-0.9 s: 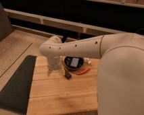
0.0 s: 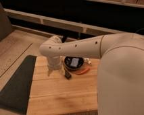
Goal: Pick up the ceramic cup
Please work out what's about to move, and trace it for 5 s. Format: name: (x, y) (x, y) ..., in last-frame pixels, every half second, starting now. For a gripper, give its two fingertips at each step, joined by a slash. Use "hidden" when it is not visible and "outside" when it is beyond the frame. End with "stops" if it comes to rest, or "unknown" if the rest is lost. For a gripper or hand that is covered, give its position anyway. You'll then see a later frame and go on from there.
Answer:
robot's right gripper: (50, 76)/(64, 74) (50, 76)/(64, 74) (50, 76)/(64, 74) (45, 75)/(59, 73) (46, 58)/(60, 55) (48, 55)/(62, 52) (58, 51)/(70, 49) (59, 51)/(70, 48) (60, 52)/(71, 49) (60, 52)/(71, 49) (59, 53)/(70, 50)

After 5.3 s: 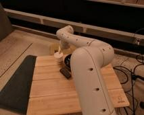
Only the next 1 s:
robot's right gripper: (59, 54)/(69, 51) (59, 56)/(67, 54) (62, 54)/(63, 54)

